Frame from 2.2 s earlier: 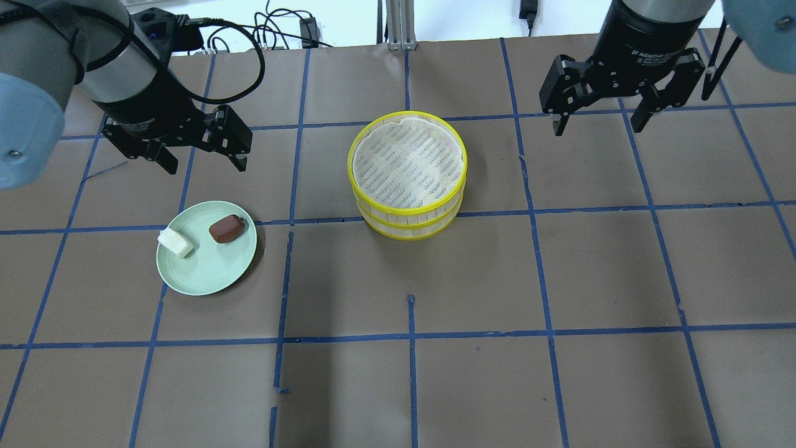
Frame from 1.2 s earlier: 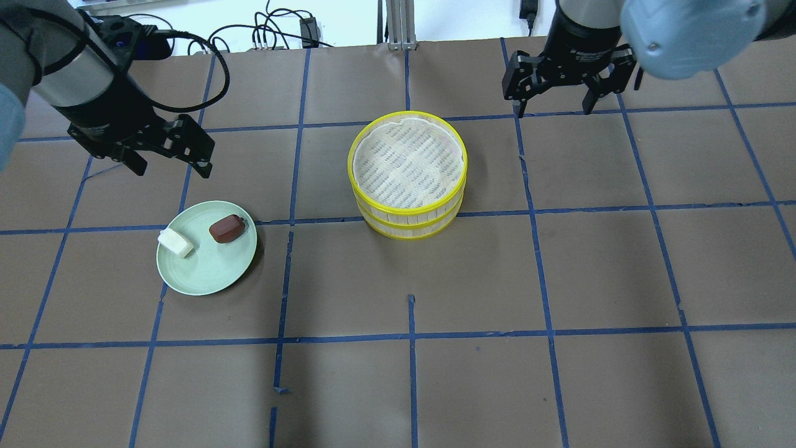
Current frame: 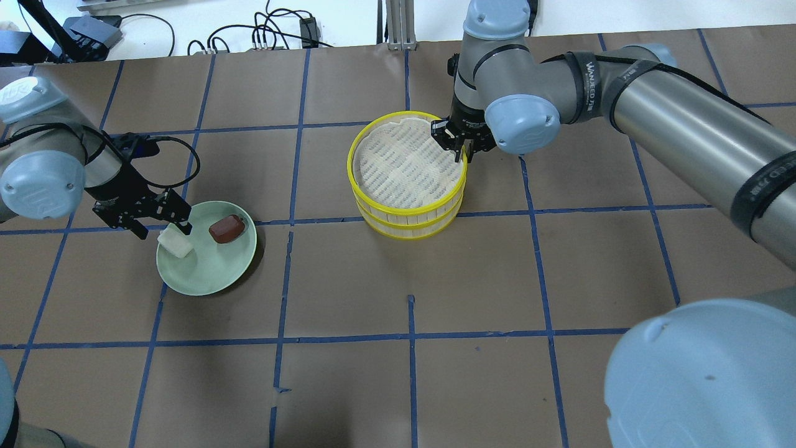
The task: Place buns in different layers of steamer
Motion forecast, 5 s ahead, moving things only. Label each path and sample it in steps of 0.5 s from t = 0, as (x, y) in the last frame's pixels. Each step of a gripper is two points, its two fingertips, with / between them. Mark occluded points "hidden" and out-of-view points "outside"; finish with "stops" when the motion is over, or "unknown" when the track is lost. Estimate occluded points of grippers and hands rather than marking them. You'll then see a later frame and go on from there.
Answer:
yellow-rimmed steamer tier with cloth liner: (408, 169) (422, 159) (457, 148) (501, 141) (516, 141) (522, 143) (522, 144) (515, 140) (462, 144) (415, 149) (403, 151)
white bun: (175, 243) (175, 243) (176, 240) (176, 225) (189, 187) (264, 146) hidden (367, 175) (367, 175) hidden hidden
robot's left gripper: (147, 238)/(188, 234) (149, 252)/(189, 248) (165, 249)/(179, 248) (167, 225)/(168, 225) (201, 166)/(202, 166) (316, 138)/(317, 138) (398, 157)/(401, 156) (380, 156)/(411, 150) (268, 159)/(313, 157) (206, 216)/(248, 219) (199, 231)/(237, 235)
robot's right gripper: (454, 157)/(471, 157) (465, 156)/(470, 156) (514, 138)/(519, 138) (561, 127)/(566, 127) (576, 126)/(581, 125) (576, 132)/(581, 131) (576, 131)/(581, 131) (571, 131)/(575, 130) (525, 134)/(530, 135) (465, 151)/(470, 152) (459, 154)/(464, 154)

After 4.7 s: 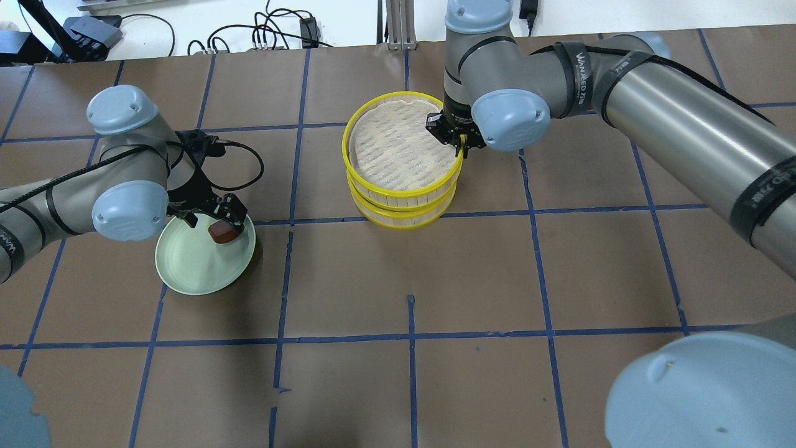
yellow-rimmed steamer tier with cloth liner: (403, 151) (403, 152) (401, 157) (397, 160) (404, 161) (410, 162) stops
brown bun: (226, 228) (220, 229) (214, 216) (208, 204) (256, 152) (331, 143) (394, 142) (418, 143) stops
robot's left gripper: (198, 226)/(240, 230) (206, 232)/(236, 235) (214, 218)/(222, 219) (209, 190)/(214, 190) (253, 143)/(259, 142) (335, 142)/(340, 140) (395, 139)/(400, 137) (390, 150)/(423, 132) (380, 147)/(422, 127) (280, 153)/(330, 142) (183, 174)/(245, 165)
robot's right gripper: (460, 152)/(464, 153) (457, 154)/(462, 155) (456, 159)/(460, 159) (451, 165)/(456, 166) (455, 155)/(494, 156) (523, 120)/(580, 123) (554, 123)/(622, 124) stops

